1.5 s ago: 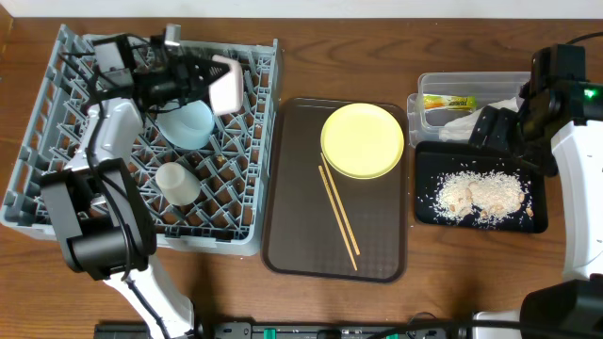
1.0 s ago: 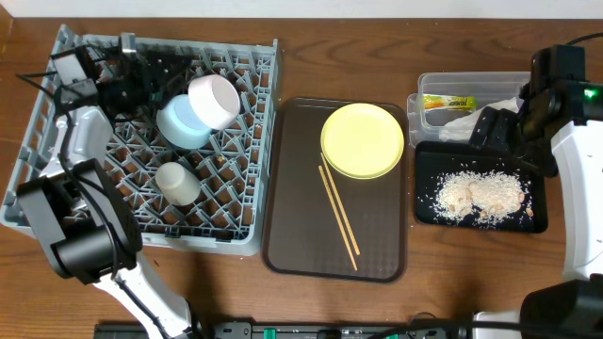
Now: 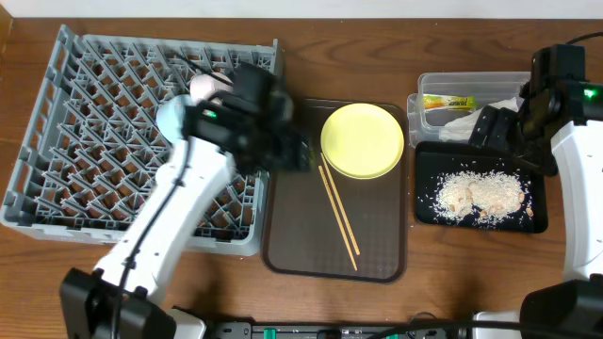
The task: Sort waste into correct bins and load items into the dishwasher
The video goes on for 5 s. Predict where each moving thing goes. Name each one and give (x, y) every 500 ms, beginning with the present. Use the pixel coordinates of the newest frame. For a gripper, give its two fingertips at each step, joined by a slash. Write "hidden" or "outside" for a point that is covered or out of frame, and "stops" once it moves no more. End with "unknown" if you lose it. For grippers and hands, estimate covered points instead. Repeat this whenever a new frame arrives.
wooden chopstick: (337, 218) (337, 219) (336, 219) (326, 221) (313, 213) (282, 182) (255, 164) (249, 163) stops
robot's left gripper: (273, 160)/(312, 159) (306, 201)/(345, 198) (305, 216)/(341, 209) (310, 217)/(328, 213) (316, 213)/(318, 212) (295, 163)/(297, 163) (250, 142)/(252, 142) (252, 148)/(283, 148) (313, 189)/(349, 190) (317, 203)/(348, 203) (314, 206)/(337, 206)

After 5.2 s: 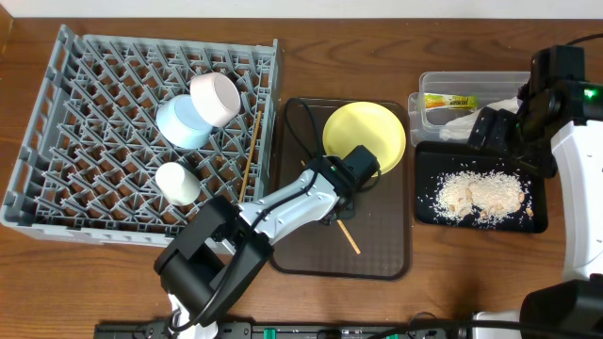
wooden chopstick: (331, 207) (317, 202) (291, 167) (255, 162) (246, 163) (245, 164) (245, 164) (245, 164) (245, 164) hidden hidden
yellow plate: (364, 139) (364, 139) (364, 139) (364, 139) (364, 139) (364, 139) (364, 139) (349, 144) (337, 133) (297, 92) (279, 88)
robot's left gripper: (317, 208)/(337, 208) (325, 208)/(327, 208) (291, 153)/(293, 153) (247, 132)/(255, 135) (265, 124)/(292, 134) (334, 110)/(357, 129) (371, 159)/(388, 183) (374, 177)/(375, 178) (366, 161)/(367, 162) (328, 114)/(330, 115) (282, 95)/(284, 95)

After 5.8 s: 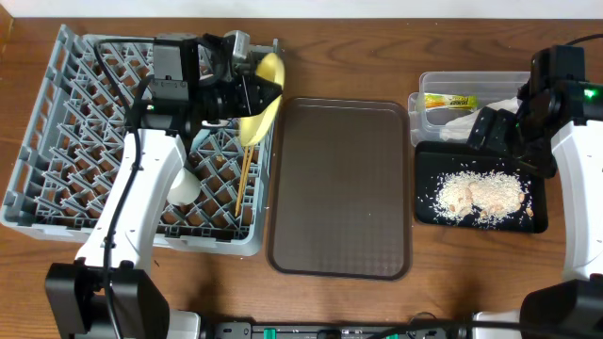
yellow plate: (262, 99) (263, 108) (259, 119) stops
robot's left gripper: (279, 86)/(280, 86) (260, 99)/(271, 97) (222, 84)/(256, 83) (176, 169)/(218, 164) (164, 191)/(209, 186) (158, 231)/(205, 230) stops
robot's right gripper: (473, 142)/(522, 164) (473, 142)/(522, 164) (473, 134)/(522, 155) (435, 109)/(486, 113) (437, 140)/(488, 142) (453, 202)/(509, 204) (450, 233)/(505, 235) (460, 200)/(518, 199) (449, 188)/(504, 186) (444, 194)/(498, 191) (444, 194)/(498, 191)

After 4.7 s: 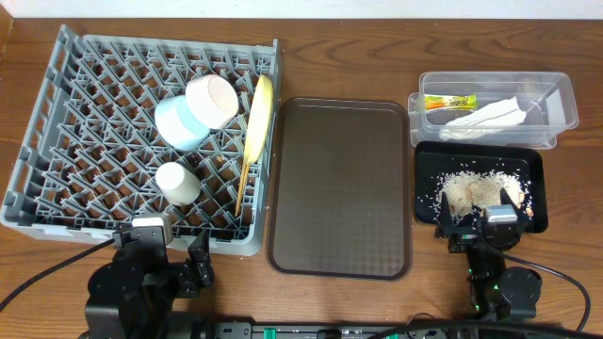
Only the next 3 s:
robot's left gripper: (158, 232)/(206, 232) (158, 232)/(206, 232) (165, 217)/(210, 217) (172, 192)/(214, 191) stops

